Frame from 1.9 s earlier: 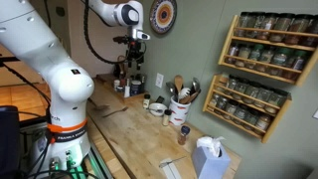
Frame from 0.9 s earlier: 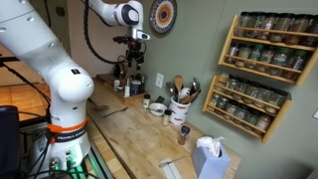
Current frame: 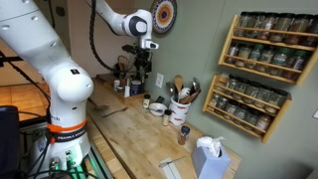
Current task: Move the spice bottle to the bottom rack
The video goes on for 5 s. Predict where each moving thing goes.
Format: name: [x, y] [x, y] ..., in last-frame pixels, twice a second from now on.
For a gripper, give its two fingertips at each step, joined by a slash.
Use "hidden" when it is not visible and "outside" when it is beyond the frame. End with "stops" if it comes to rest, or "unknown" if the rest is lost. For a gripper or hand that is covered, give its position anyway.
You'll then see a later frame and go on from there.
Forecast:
beige spice bottle with black cap: [166, 117] [166, 117] [166, 117] [166, 117] [166, 117] [166, 117] [166, 117] [166, 117] [162, 113] [165, 103] [178, 91]
gripper: [146, 78]/[138, 74] [153, 95]/[146, 89] [157, 104]/[150, 97] [160, 109]/[153, 103] [167, 111]/[159, 105] [168, 115]/[160, 108] [170, 117]/[161, 110] [169, 117]/[164, 113] [166, 116]/[161, 112] [167, 101]/[162, 97] [182, 89]/[178, 84]

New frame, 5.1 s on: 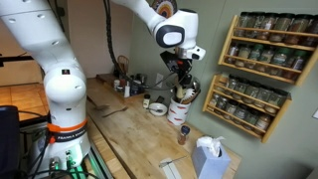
beige spice bottle with black cap: [180, 90] [186, 88] [200, 83] [211, 79] [217, 77] [221, 76] [222, 77] [222, 79] [222, 80] [222, 81] [221, 82]
gripper: [184, 88]/[180, 83] [190, 86]/[186, 80] [201, 82]/[198, 76] [213, 76]/[210, 69] [220, 75]/[218, 68] [222, 75]/[221, 67] [223, 77]/[222, 69] [222, 78]/[222, 71] [222, 79]/[222, 72] [224, 83]/[223, 70] [221, 84]/[219, 71]

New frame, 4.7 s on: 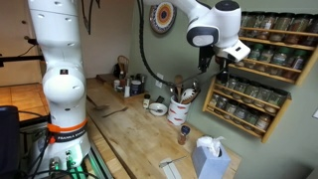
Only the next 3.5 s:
gripper: [224, 83]/[222, 70] [220, 87]/[217, 73] [216, 88]/[213, 80] [218, 86]/[218, 86] [221, 83]/[221, 83] [223, 77]/[223, 77] [222, 85]/[221, 83] [209, 88]/[200, 80]

